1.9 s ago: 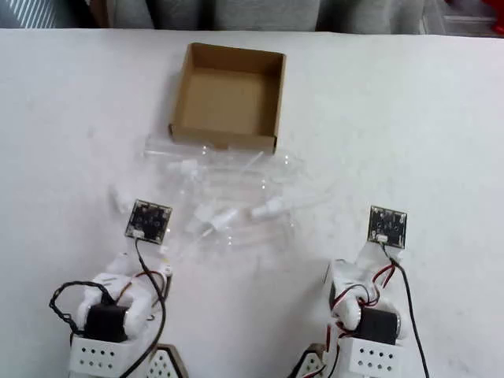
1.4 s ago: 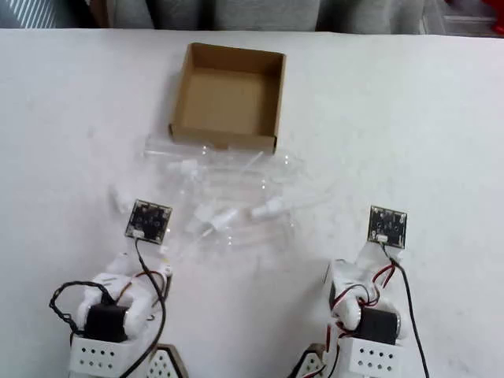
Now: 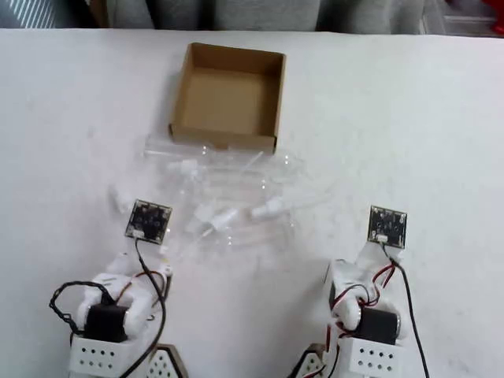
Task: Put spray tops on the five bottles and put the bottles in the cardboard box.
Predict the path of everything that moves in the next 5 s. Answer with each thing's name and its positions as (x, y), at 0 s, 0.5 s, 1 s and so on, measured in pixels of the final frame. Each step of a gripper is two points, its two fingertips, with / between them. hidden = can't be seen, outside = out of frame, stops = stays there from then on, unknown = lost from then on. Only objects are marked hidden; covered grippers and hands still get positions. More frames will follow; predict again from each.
clear plastic bottle: (173, 202) (173, 198) (173, 197) (169, 198) (168, 198) (168, 198) (161, 199) (134, 200) (107, 201) (88, 212) (80, 229)
left gripper: (163, 254)/(154, 251) (162, 249)/(153, 246) (154, 225)/(142, 223) (158, 241)/(134, 227) (158, 226)/(121, 212) (175, 221)/(133, 211) (179, 213)/(138, 205) (155, 201)/(115, 201) (130, 189)/(91, 196) (109, 185)/(73, 204) (96, 197)/(64, 220)

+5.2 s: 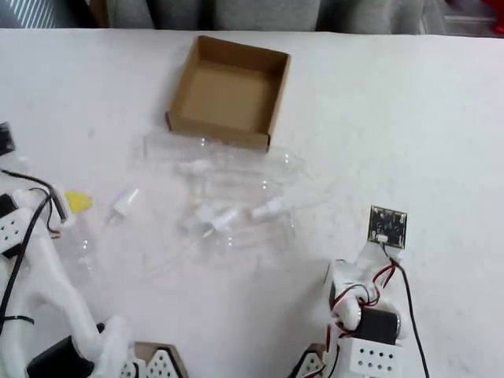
clear plastic bottle: (77, 234) (79, 235) (79, 235) (80, 234) (79, 233) (73, 230) (69, 226) (61, 228) (35, 241) stops
left gripper: (91, 202)/(60, 224) (68, 245)/(50, 220) (65, 249)/(55, 219) (71, 234)/(55, 215) (90, 216)/(55, 226) (92, 216)/(56, 231) (93, 214)/(57, 235) (83, 209)/(50, 237) (45, 207)/(20, 249) (45, 223)/(14, 252) (45, 259)/(11, 251)

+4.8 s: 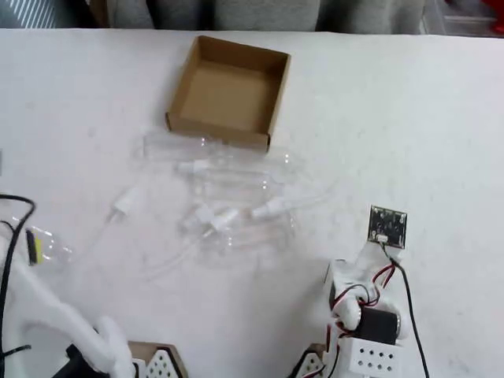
clear plastic bottle: (35, 241) (34, 241) (33, 240) (28, 239) (40, 225) (51, 191) (53, 192) (53, 185) (63, 165) (93, 143) (108, 128)
left gripper: (39, 256)/(6, 252) (54, 264)/(18, 249) (69, 271)/(30, 246) (78, 277)/(35, 242) (77, 263)/(40, 230) (82, 227)/(43, 218) (88, 224)/(51, 204) (97, 215)/(62, 187) (98, 193)/(65, 165) (112, 182)/(79, 154) (118, 130)/(80, 132)

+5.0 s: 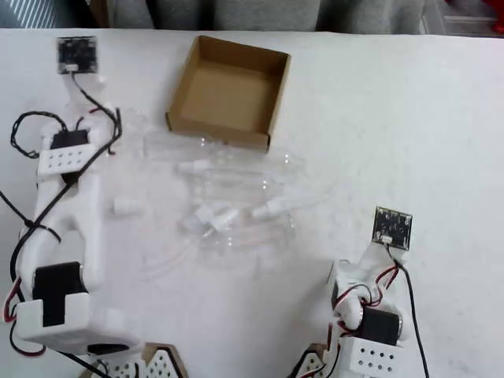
clear plastic bottle: (108, 128) (112, 132) (114, 140) (117, 146) (119, 158) stops
left gripper: (118, 130)/(80, 132) (137, 128)/(94, 124) (136, 133)/(94, 126) (131, 138)/(94, 131) (134, 154)/(96, 145) (128, 168)/(89, 161) (119, 183)/(80, 179) (114, 205)/(74, 205) (122, 248)/(84, 253) (126, 256)/(89, 259) (128, 258)/(92, 259)
right gripper: (349, 269)/(358, 270) (349, 269)/(358, 270) (349, 269)/(358, 270) (349, 269)/(358, 270) (349, 269)/(358, 270) (360, 249)/(369, 251) (374, 225)/(382, 228) (378, 201)/(386, 204) (344, 177)/(362, 178) (318, 160)/(349, 160) (285, 140)/(317, 141)

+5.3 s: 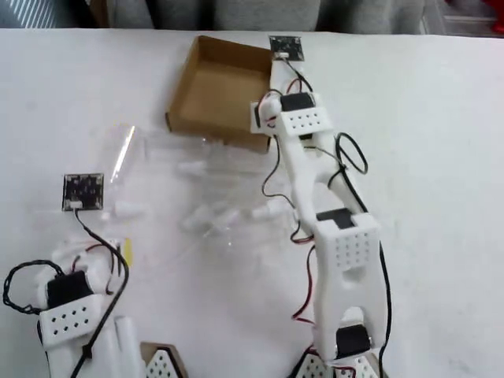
cardboard box: (228, 94) (223, 107) (246, 117) (261, 109) (265, 109) (257, 117) (250, 123) stops
clear plastic bottle: (180, 146) (176, 168) (174, 183) stops
clear plastic bottle: (264, 161) (263, 172) (265, 180) (265, 180) (265, 180) (265, 184) stops
clear plastic bottle: (240, 187) (243, 203) (247, 217) stops
clear plastic bottle: (253, 235) (256, 246) (260, 258) stops
white spray top: (203, 166) (197, 191) (199, 214) stops
white spray top: (205, 213) (203, 228) (203, 245) stops
white spray top: (216, 225) (220, 232) (228, 247) stops
white spray top: (279, 206) (282, 214) (285, 228) stops
right gripper: (265, 128)/(298, 130) (269, 132)/(280, 130) (298, 126)/(307, 126) (307, 126)/(317, 128) (306, 138)/(315, 139) (300, 146)/(310, 145) (296, 147)/(308, 144) (300, 137)/(318, 132) (313, 155)/(335, 150) (330, 197)/(352, 191) (345, 236)/(366, 232)

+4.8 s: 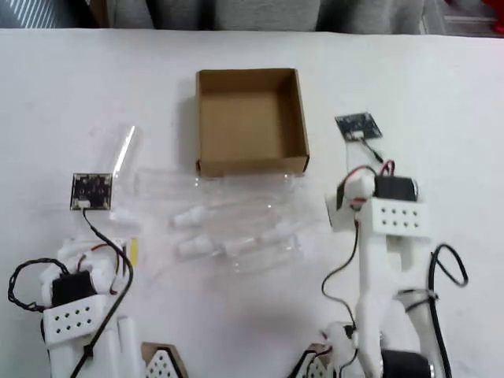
clear plastic bottle: (118, 161) (118, 161) (118, 161) (118, 161) (117, 161) (115, 161) (53, 155) (12, 193) (9, 227) (14, 228) (14, 228)
left gripper: (135, 258)/(98, 259) (128, 251)/(92, 252) (102, 195)/(57, 193) (117, 165)/(72, 150) (128, 165)/(85, 150) (139, 165)/(98, 150) (70, 156)/(37, 142) outside (17, 208)/(2, 243) (13, 202)/(1, 244) (11, 192)/(0, 243)
right gripper: (340, 221)/(362, 217) (352, 258)/(373, 254) (358, 272)/(377, 268) (358, 272)/(377, 269) (357, 273)/(377, 269) (357, 273)/(376, 269) (357, 274)/(376, 270) (354, 274)/(374, 270) stops

